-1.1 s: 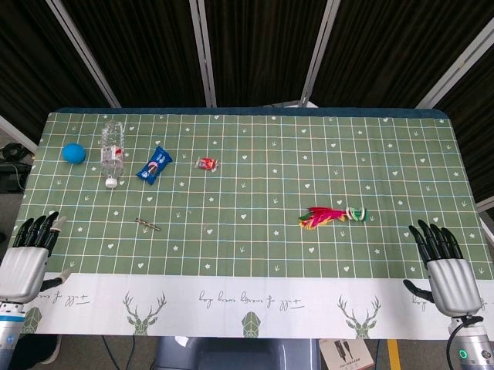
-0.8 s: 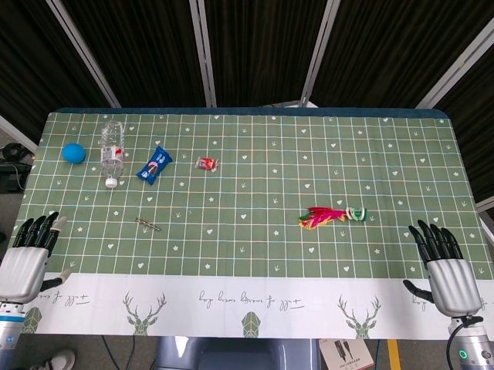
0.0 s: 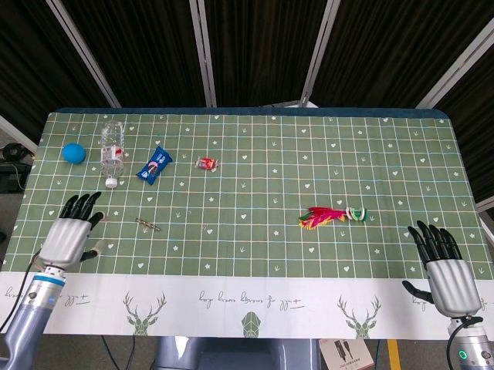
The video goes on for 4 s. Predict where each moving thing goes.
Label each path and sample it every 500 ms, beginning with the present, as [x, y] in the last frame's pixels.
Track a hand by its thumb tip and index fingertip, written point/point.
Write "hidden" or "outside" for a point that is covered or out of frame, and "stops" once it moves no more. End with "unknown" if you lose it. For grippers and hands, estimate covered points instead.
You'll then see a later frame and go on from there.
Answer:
small metal rod: [147, 224] [147, 224] [147, 224] hidden hidden hidden hidden [184, 222] [195, 225]
left robot hand: [103, 242]/[106, 218] [131, 235]/[136, 220] [150, 233]/[156, 222] [153, 231]/[160, 223] [154, 229]/[160, 223] [157, 228]/[161, 223] [162, 225]/[165, 221] [180, 224]/[181, 219] [197, 226]/[197, 221]

